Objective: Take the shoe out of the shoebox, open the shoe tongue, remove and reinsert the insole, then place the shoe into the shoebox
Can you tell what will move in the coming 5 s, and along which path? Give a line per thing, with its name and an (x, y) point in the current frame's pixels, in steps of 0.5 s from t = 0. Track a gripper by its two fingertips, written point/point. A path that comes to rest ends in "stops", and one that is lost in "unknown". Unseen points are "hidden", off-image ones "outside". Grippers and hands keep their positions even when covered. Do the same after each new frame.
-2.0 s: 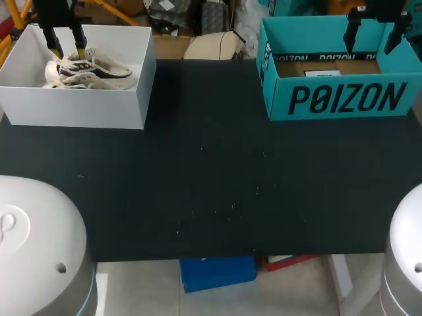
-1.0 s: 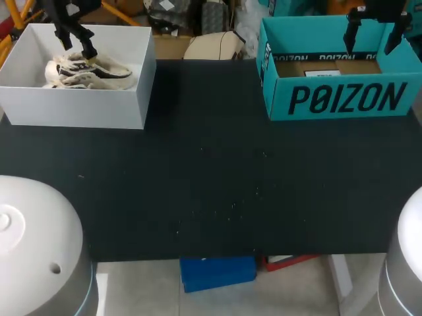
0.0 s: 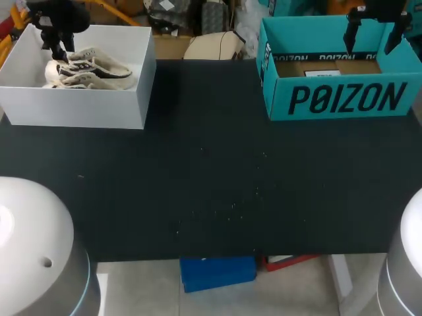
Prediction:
black and white canvas sneaker: (84, 94) (84, 94) (84, 94) (84, 94) (85, 91) (85, 77) (96, 59) (141, 54) (196, 86) (210, 129) (210, 164)
robot's left gripper: (72, 51)/(68, 62) (80, 57)/(76, 68) (90, 69)/(87, 78) (91, 82)/(89, 90) (94, 89)/(92, 95) (95, 81)/(95, 82) (97, 48)/(96, 49) (147, 39)/(147, 40) (208, 76)/(208, 77) (218, 119)/(218, 120) (217, 154)/(217, 155)

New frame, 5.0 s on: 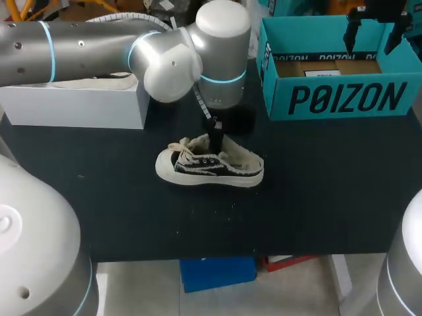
robot's left gripper: (217, 154)/(217, 155) (229, 149)/(226, 160) (213, 129)/(205, 156) (172, 132)/(162, 161) (147, 134)/(138, 165) stops
robot's right gripper: (350, 54)/(383, 53) (350, 54)/(383, 53) (350, 54)/(383, 53) (350, 54)/(383, 53) (350, 54)/(383, 53) (341, 54)/(373, 53) (305, 94)/(332, 82) (311, 105)/(324, 83) (301, 126)/(306, 100) (302, 127)/(307, 100) (287, 141)/(288, 111)

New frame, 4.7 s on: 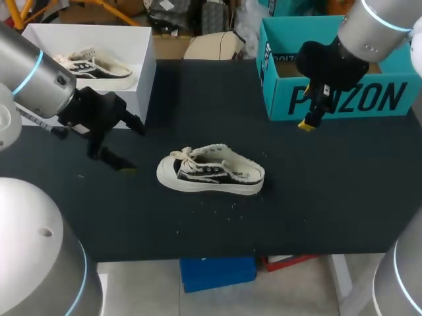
robot's left gripper: (146, 135)/(137, 166) (146, 135)/(137, 166) (146, 135)/(137, 166) (146, 135)/(137, 166) (146, 135)/(137, 166) (146, 135)/(137, 166) (146, 135)/(137, 166) (146, 135)/(137, 166) (161, 136)/(162, 165) (172, 138)/(175, 167) (171, 142)/(186, 162)
robot's right gripper: (302, 127)/(306, 100) (280, 155)/(282, 125) (266, 172)/(270, 143) (255, 180)/(260, 152) (247, 189)/(252, 162) (244, 193)/(249, 167) (244, 192)/(249, 167) (243, 192)/(247, 170) stops

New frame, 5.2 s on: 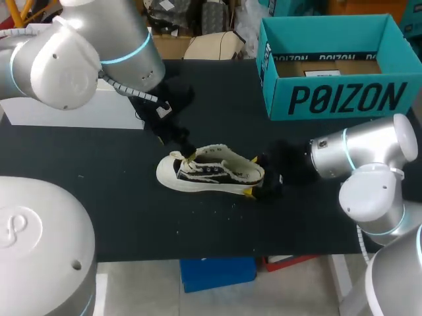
robot's left gripper: (172, 144)/(192, 160) (170, 148)/(202, 156) (179, 146)/(216, 151) (181, 145)/(217, 151) (182, 144)/(217, 152) (189, 150)/(224, 158) (196, 152)/(228, 161) (200, 159)/(231, 169) (204, 161)/(217, 166) (211, 163)/(212, 163) (211, 154)/(211, 154)

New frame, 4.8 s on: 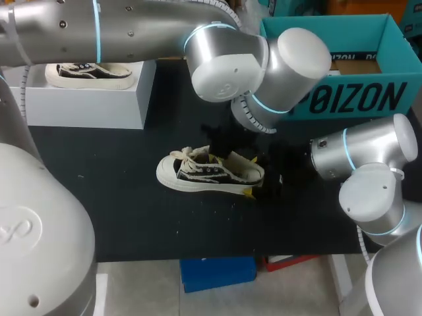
robot's left gripper: (211, 157)/(212, 158) (208, 149)/(209, 149) (199, 147)/(199, 147) (186, 147)/(186, 147) (170, 156)/(171, 156) (149, 152)/(174, 156) (129, 159)/(163, 163) (125, 165)/(159, 168) (133, 155)/(167, 161) (183, 138)/(200, 147) (208, 137)/(208, 137)

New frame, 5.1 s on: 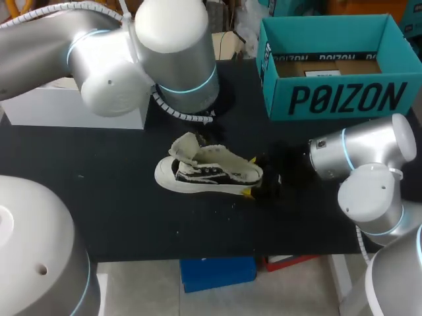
robot's left gripper: (208, 137)/(208, 138) (200, 143)/(200, 143) (207, 141)/(207, 141) (218, 142)/(218, 142) (217, 141)/(217, 141) (212, 146)/(212, 146) (215, 152)/(215, 152) (218, 161)/(218, 161) (218, 176)/(218, 176) (219, 185)/(219, 185) (220, 186)/(220, 186)

